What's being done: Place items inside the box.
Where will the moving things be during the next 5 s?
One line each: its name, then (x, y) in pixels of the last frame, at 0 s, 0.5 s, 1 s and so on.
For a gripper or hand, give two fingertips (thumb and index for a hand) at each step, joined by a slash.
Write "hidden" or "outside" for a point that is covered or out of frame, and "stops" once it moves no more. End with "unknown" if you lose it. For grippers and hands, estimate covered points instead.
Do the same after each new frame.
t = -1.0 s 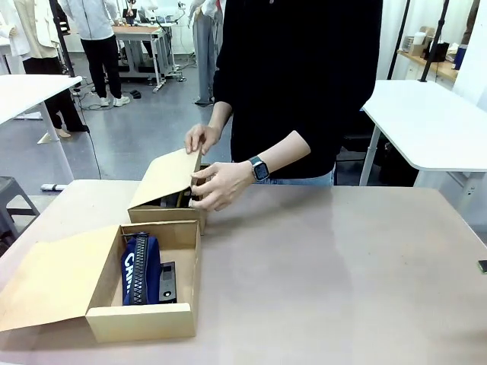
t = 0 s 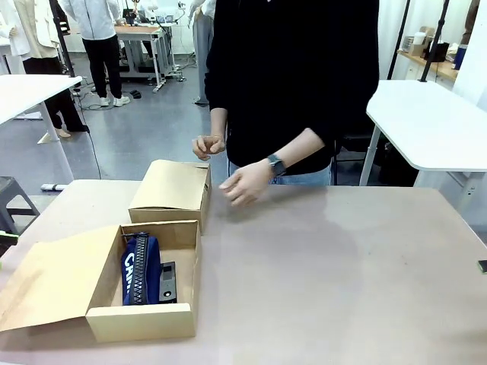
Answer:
cardboard box with hinged lid: (109, 281) (109, 281) (109, 281) (109, 281) (109, 281) (109, 281) (109, 281) (112, 280) (119, 276) (131, 268) (153, 272)
blue zippered pencil case: (141, 272) (141, 272) (141, 272) (141, 272) (141, 272) (141, 272) (142, 273) (149, 274) stops
black stapler: (167, 284) (167, 284) (167, 284) (167, 284) (167, 284) (167, 284) (170, 284) (181, 285) (185, 286) (183, 287) (177, 287)
hand on the left: (212, 150)/(205, 151) (216, 184)/(211, 190) (212, 184)/(206, 193) (210, 184)/(204, 193) (213, 183)/(207, 193) (225, 187)/(219, 196) (229, 188)/(223, 197) (233, 188)/(227, 197) stops
hand on the right: (220, 187)/(225, 195) (289, 174)/(294, 180) (306, 186)/(311, 194) (312, 192)/(318, 201) (314, 192)/(320, 201) (319, 192)/(323, 202) (324, 192)/(327, 202) (325, 191)/(328, 202) (319, 189)/(323, 198) (309, 185)/(315, 193) (307, 184)/(312, 192)
robot's left gripper: (1, 269)/(19, 243) (7, 274)/(25, 246) outside/(12, 226) (2, 271)/(17, 241) (12, 284)/(26, 256) (21, 282)/(37, 254) (34, 289)/(55, 260) (48, 290)/(73, 261) (49, 270)/(76, 240) (43, 266)/(75, 228) (104, 267)/(133, 229)

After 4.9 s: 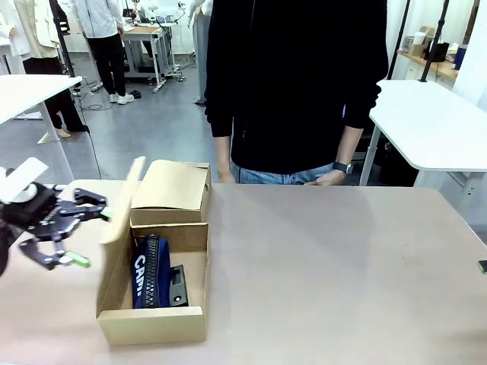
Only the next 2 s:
cardboard box with hinged lid: (151, 271) (157, 277) (158, 283) (158, 280) (158, 278)
hand on the right: (305, 183)/(310, 191) (317, 186)/(320, 195) (333, 192)/(337, 202) stops
robot's left gripper: (89, 268)/(120, 229) (154, 262)/(172, 227) (168, 269)/(183, 236) (148, 268)/(165, 237) (53, 226)/(84, 223)

